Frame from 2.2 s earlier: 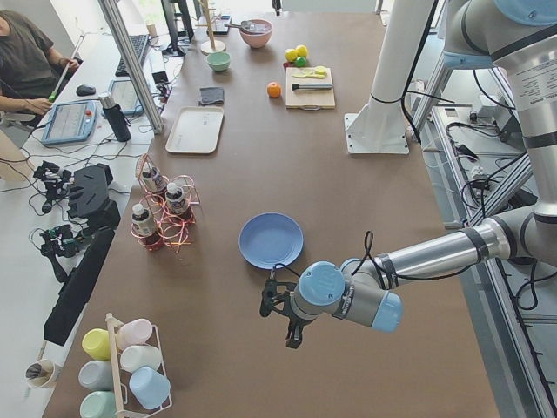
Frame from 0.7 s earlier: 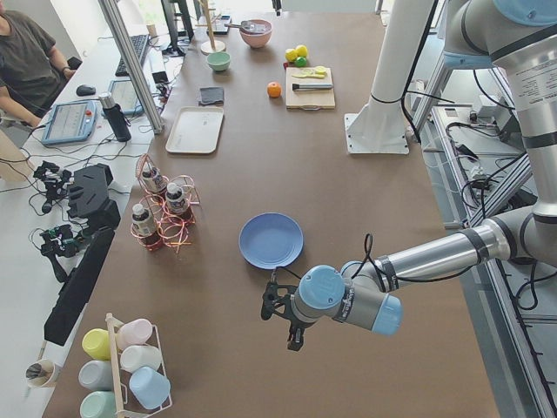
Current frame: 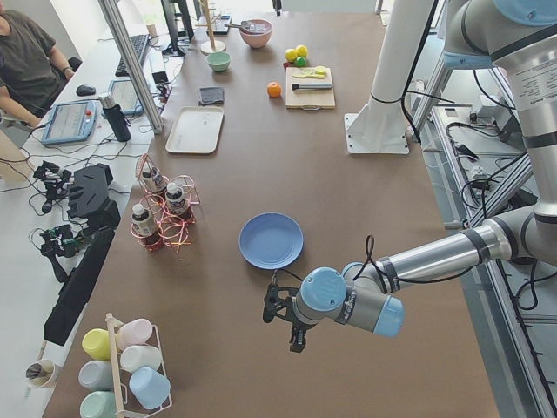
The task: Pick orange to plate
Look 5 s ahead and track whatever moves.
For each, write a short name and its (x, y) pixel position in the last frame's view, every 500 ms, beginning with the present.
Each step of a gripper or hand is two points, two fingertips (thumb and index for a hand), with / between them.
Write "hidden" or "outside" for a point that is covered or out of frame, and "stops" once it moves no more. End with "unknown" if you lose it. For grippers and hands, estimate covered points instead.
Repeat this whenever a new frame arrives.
blue plate: (271, 240) (271, 240) (271, 240) (271, 240) (271, 240) (269, 234) (266, 222) (265, 190) (270, 162) (280, 146) (287, 134)
human hand on the right: (72, 73)/(71, 78) (81, 62)/(83, 62) (89, 50)/(94, 46) (99, 26)/(105, 27) (104, 19)/(109, 22) (93, 33)/(98, 37) (74, 55)/(78, 60) (70, 69)/(72, 74) stops
robot's left gripper: (293, 341)/(297, 309) (283, 326)/(285, 295) (272, 294)/(273, 266) (269, 279)/(269, 254) (266, 278)/(268, 257) (265, 275)/(266, 262) (267, 257)/(267, 256) (264, 215)/(264, 214) (278, 183)/(278, 182) (289, 162)/(289, 162) (297, 150)/(297, 149)
robot's right gripper: (278, 19)/(275, 12) (278, 18)/(274, 11) (278, 18)/(274, 11) (278, 18)/(274, 12) (278, 18)/(274, 12) (278, 18)/(274, 12) (277, 19)/(273, 13) (273, 23)/(269, 18) (268, 38)/(264, 32) (271, 62)/(269, 55) (276, 76)/(274, 68)

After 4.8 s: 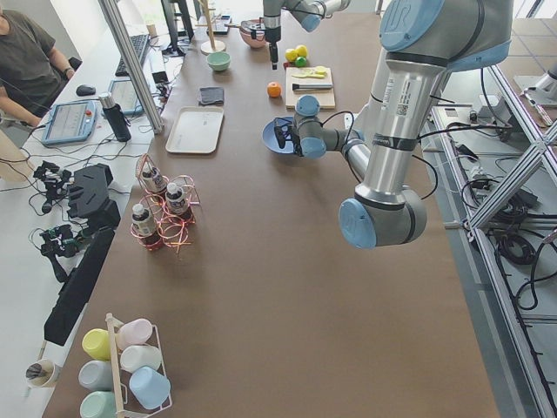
robot's left gripper: (296, 154)/(295, 154) (299, 144)/(299, 143) (300, 145)/(299, 140) (302, 148)/(296, 134) (301, 147)/(296, 133) (301, 147)/(295, 133) (299, 146)/(294, 132) (289, 152)/(285, 136) (281, 159)/(278, 143) stops
robot's right gripper: (274, 72)/(272, 64) (276, 82)/(274, 72) (270, 88)/(268, 78) (268, 93)/(265, 83) (270, 95)/(268, 85) (274, 96)/(272, 87) (275, 96)/(274, 89) (285, 113)/(284, 106) (295, 131)/(295, 123) (295, 135)/(295, 127) (288, 125)/(288, 115)

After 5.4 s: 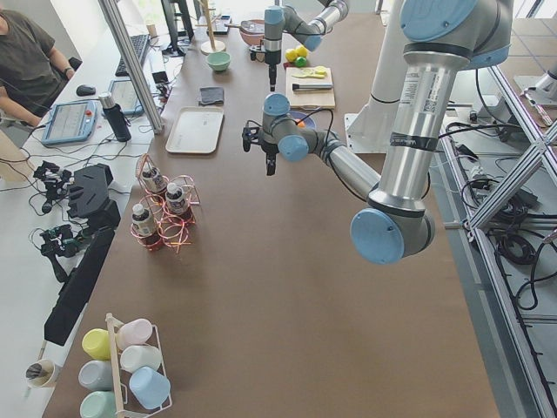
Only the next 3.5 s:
human hand on the right: (71, 73)/(72, 78) (71, 73)/(72, 78) (68, 60)/(72, 65) (59, 23)/(71, 28) (63, 43)/(70, 49) (67, 65)/(70, 71) (60, 64)/(60, 67) (41, 38)/(39, 36)
robot's left gripper: (270, 174)/(269, 158) (265, 223)/(268, 204) (276, 291)/(278, 263) (281, 310)/(283, 280) (277, 307)/(280, 278) (276, 316)/(280, 285) (279, 328)/(282, 296) (278, 329)/(280, 297)
robot's right gripper: (272, 95)/(272, 87) (263, 52)/(260, 44) (273, 26)/(269, 18) (280, 20)/(277, 12) stops

